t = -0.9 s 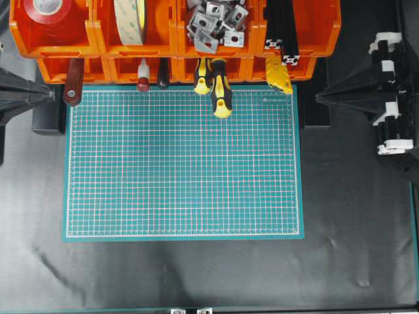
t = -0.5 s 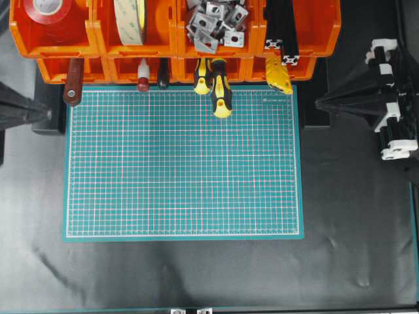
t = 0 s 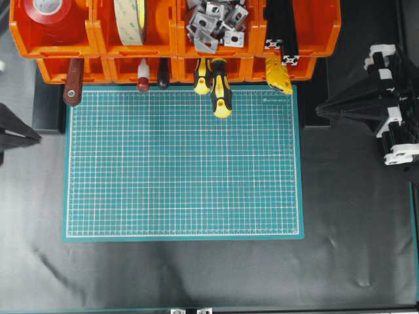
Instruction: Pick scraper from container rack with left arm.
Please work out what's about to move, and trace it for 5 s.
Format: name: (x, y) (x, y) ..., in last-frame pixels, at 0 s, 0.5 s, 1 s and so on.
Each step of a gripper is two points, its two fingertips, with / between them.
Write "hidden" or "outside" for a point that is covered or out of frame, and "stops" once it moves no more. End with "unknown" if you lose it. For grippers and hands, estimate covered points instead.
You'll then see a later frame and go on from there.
scraper with wooden handle: (77, 52) (77, 52) (77, 52) (77, 52) (77, 52) (74, 59) (58, 89) (88, 136) (158, 157) (199, 155) (203, 153)
robot's left gripper: (41, 133)/(40, 138) (49, 108)/(49, 113) (75, 127)/(76, 133) (74, 90)/(78, 137) (79, 68)/(85, 116) (77, 82)/(79, 101) (46, 102)/(50, 119) (48, 176)/(48, 192) (159, 184)/(154, 196) (200, 164)/(194, 176) (206, 155)/(196, 176)
robot's right gripper: (332, 101)/(330, 93) (331, 105)/(329, 98) (332, 105)/(331, 97) (333, 110)/(331, 103) (333, 110)/(331, 103) (334, 111)/(332, 103) (334, 110)/(332, 103) (334, 108)/(332, 100) (337, 103)/(334, 96) (340, 103)/(338, 95) (341, 104)/(339, 96)

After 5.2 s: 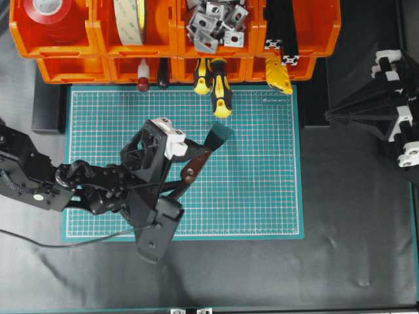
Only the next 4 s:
scraper with wooden handle: (205, 152) (192, 164) (192, 169) stops
robot's left gripper: (207, 146)/(191, 186) (163, 168)/(163, 214) (137, 159)/(141, 209) (50, 114)/(43, 173) outside outside outside outside outside
robot's right gripper: (340, 104)/(338, 97) (338, 105)/(336, 98) (339, 104)/(337, 97) (344, 103)/(341, 95) (358, 97)/(355, 89) stops

